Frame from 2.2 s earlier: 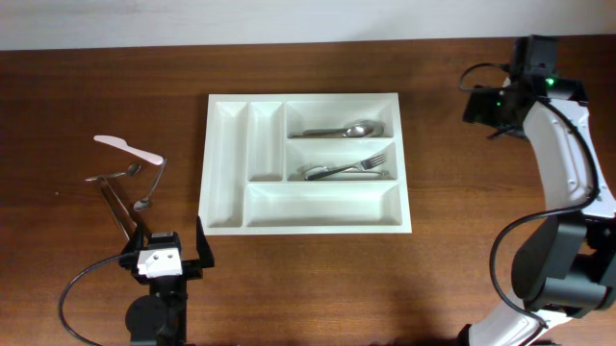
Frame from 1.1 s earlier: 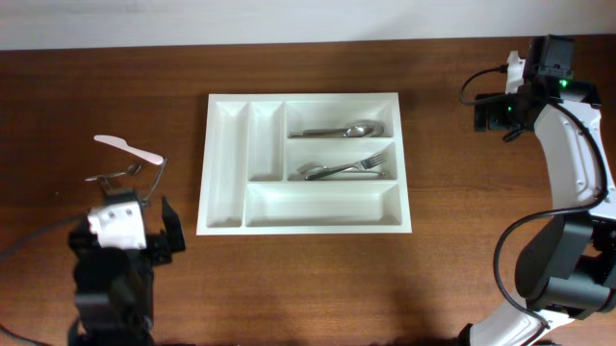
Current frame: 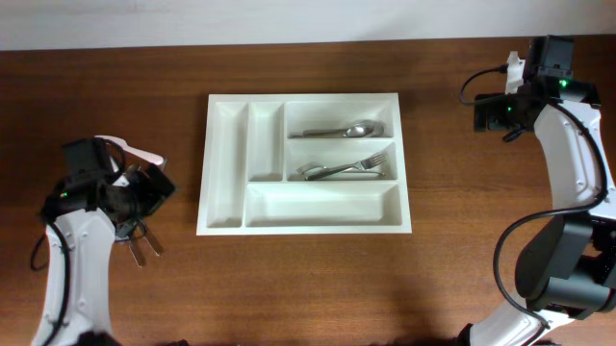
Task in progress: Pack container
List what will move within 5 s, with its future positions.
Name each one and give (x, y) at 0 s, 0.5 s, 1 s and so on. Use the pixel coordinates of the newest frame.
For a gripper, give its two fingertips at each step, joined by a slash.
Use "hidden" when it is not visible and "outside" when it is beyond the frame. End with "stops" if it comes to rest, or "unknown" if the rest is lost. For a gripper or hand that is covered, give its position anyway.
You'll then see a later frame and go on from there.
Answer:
small dark metal teaspoon: (150, 187) (153, 183) (156, 178) (158, 172) (157, 162) (166, 156) (223, 160) (238, 163) stops
robot's left gripper: (137, 220)/(171, 186) (133, 214)/(159, 179) (147, 203)/(158, 187) (154, 194)/(154, 194) (135, 174)/(135, 174) (167, 172)/(167, 172) (216, 174)/(216, 174) (208, 177)/(228, 163) (113, 182)/(136, 165) (118, 173)/(144, 170) (124, 165)/(149, 165)

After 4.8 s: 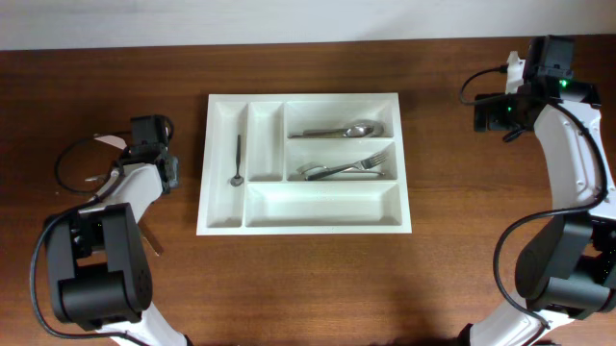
small silver teaspoon: (117, 174) (117, 174) (112, 172) hidden hidden hidden hidden hidden (229, 152) stops
robot's left gripper: (133, 170)/(157, 170) (125, 169)/(145, 169) (132, 162)/(132, 162) (137, 136)/(137, 136) (234, 142)/(234, 142) (258, 146)/(258, 146) (232, 141)/(232, 141) (195, 118)/(231, 135) (137, 152)/(174, 127) (120, 170)/(133, 127) (133, 186)/(139, 147)

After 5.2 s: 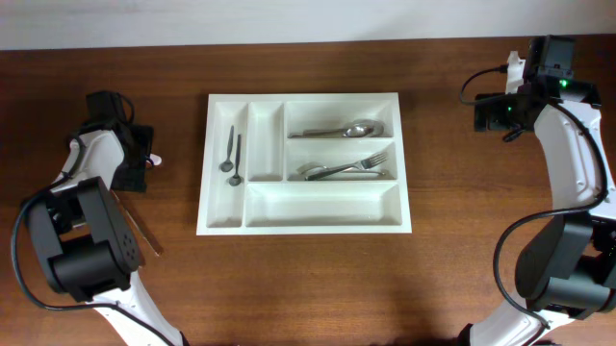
robot's left gripper: (139, 181)/(145, 141) (126, 185)/(139, 146) (133, 195)/(148, 158) (136, 181)/(153, 144) (139, 165)/(155, 128) (135, 162)/(148, 127) (132, 162)/(144, 126) (132, 155)/(146, 117) (105, 109)/(130, 73) (92, 108)/(138, 98) (106, 127)/(150, 121)

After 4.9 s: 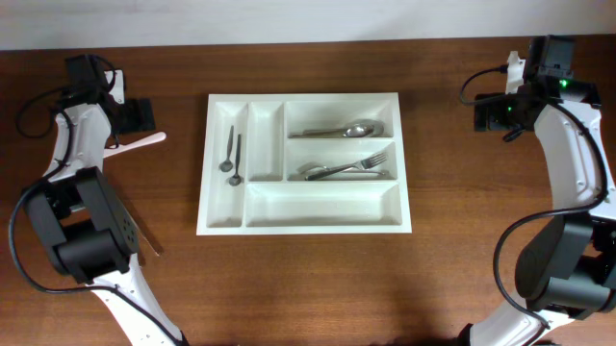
pink plastic knife: (129, 146) (129, 146) (129, 146) (131, 149) (145, 163) (144, 157) (150, 141) (200, 126) (268, 131) (266, 145) (263, 147)
metal tongs: (126, 220) (126, 220) (126, 220) (126, 220) (129, 235) stops
robot's left gripper: (103, 121)/(147, 115) (113, 140)/(156, 134) (122, 138)/(164, 135) (138, 138)/(168, 144) (152, 145)/(153, 146) (149, 141)/(153, 141) (141, 127)/(145, 127) (206, 106)/(210, 106) (272, 107)/(276, 107) (253, 126)/(276, 123) (179, 121)/(209, 110)

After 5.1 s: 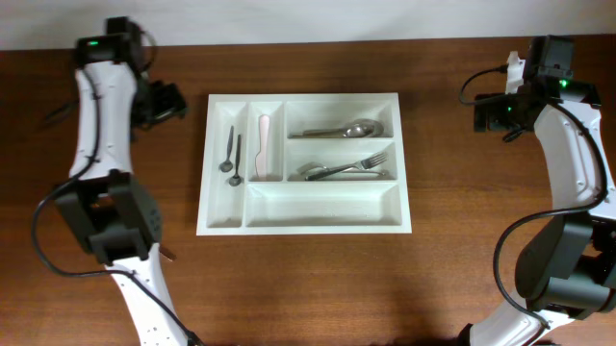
metal tongs: (129, 235) (129, 235) (129, 235) (127, 239) (124, 244) (122, 249) (122, 251) (120, 241) (135, 162) (230, 121) (308, 167)
robot's left gripper: (140, 135)/(182, 115) (97, 172)/(136, 143) (11, 177)/(54, 125) (112, 224)/(142, 188) (106, 265)/(123, 224) (116, 243)/(121, 235) (118, 240)/(120, 238) (125, 244)/(125, 244) (98, 151)/(98, 151) (255, 115)/(255, 115) (316, 188)/(316, 188)

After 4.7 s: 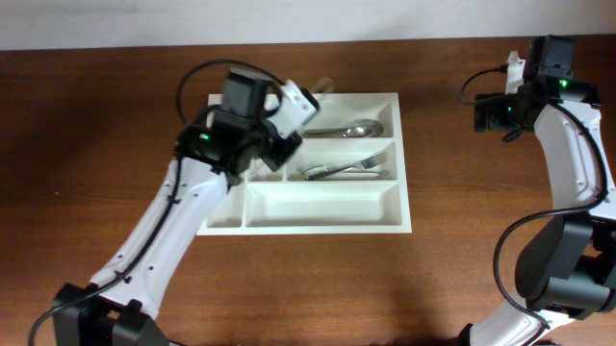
metal tongs: (286, 125) (323, 195) (330, 210) stops
robot's left gripper: (291, 130)/(291, 130) (330, 211)/(330, 211) (327, 215)/(327, 215) (326, 203)/(325, 218) (332, 153)/(334, 180) (185, 42)/(235, 66) (79, 96)/(136, 93) (80, 96)/(137, 93) (67, 64)/(132, 56) (114, 170)/(175, 162) (132, 214)/(189, 207)

